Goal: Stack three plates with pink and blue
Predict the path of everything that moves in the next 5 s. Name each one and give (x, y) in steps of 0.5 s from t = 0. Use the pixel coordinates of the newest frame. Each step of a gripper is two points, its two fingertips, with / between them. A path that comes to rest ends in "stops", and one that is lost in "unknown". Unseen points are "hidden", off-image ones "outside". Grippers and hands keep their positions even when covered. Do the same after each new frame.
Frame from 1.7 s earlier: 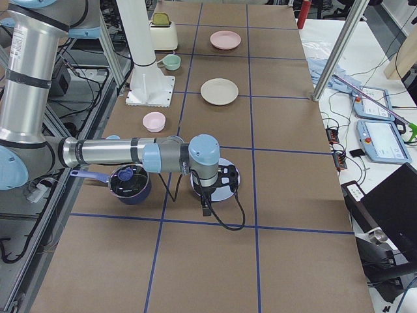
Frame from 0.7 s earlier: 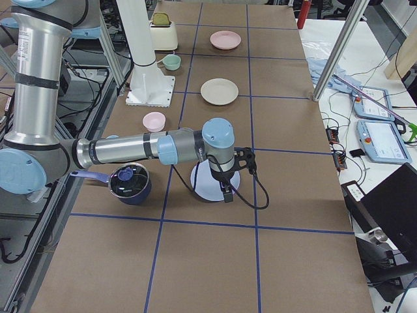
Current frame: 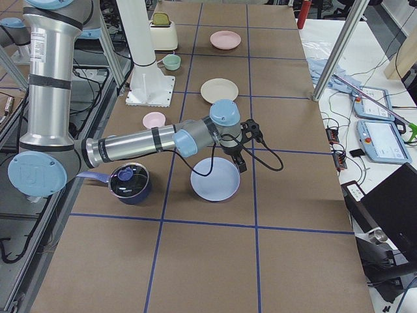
pink plate: (225, 40) (225, 40) (225, 40) (225, 40) (225, 40) (225, 40) (224, 40) (223, 42) (222, 59) (221, 76) (221, 88)
robot's left gripper: outside (240, 2)/(235, 7) (234, 20)/(230, 24) (231, 28)/(227, 33) (229, 33)/(227, 35) (228, 34)/(227, 34) (227, 34)/(226, 34) (229, 34)/(228, 34) (225, 58)/(225, 58) (223, 73)/(223, 73) (224, 75)/(224, 76)
robot's right gripper: (231, 152)/(241, 170) (229, 144)/(237, 162) (228, 145)/(235, 163) (226, 147)/(233, 164) stops

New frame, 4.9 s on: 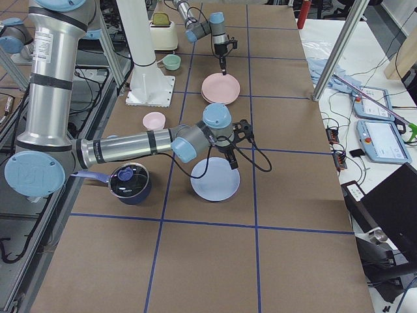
light blue plate: (215, 179) (215, 179) (215, 179) (215, 179) (215, 179) (216, 174) (218, 169) (221, 153) (227, 123) (234, 93) (228, 87)
robot's left gripper: (224, 75)/(224, 76) (229, 66)/(226, 69) (242, 29)/(234, 34) (242, 7)/(233, 12) (241, 5)/(233, 10) (242, 5)/(233, 10) (241, 5)/(232, 10) (240, 3)/(233, 8) outside/(233, 1) outside outside
robot's right gripper: (226, 148)/(234, 166) (225, 152)/(232, 170) (219, 168)/(225, 187) (216, 184)/(221, 202) (214, 190)/(217, 205) (213, 195)/(215, 205) (216, 195)/(216, 197) (234, 171)/(234, 172) (245, 126)/(245, 126) (236, 101)/(236, 102) (227, 98)/(227, 99)

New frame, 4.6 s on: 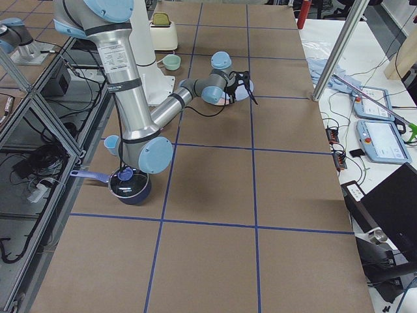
light blue plate: (235, 89) (227, 87) (223, 88) (220, 90) stops
robot's right gripper: (234, 100)/(234, 101) (227, 98)/(227, 99) (223, 99)/(223, 100) (226, 93)/(226, 102) (246, 99)/(248, 112) (260, 126)/(267, 141) (250, 172)/(258, 191) (220, 206)/(225, 228) (215, 210)/(219, 233) stops

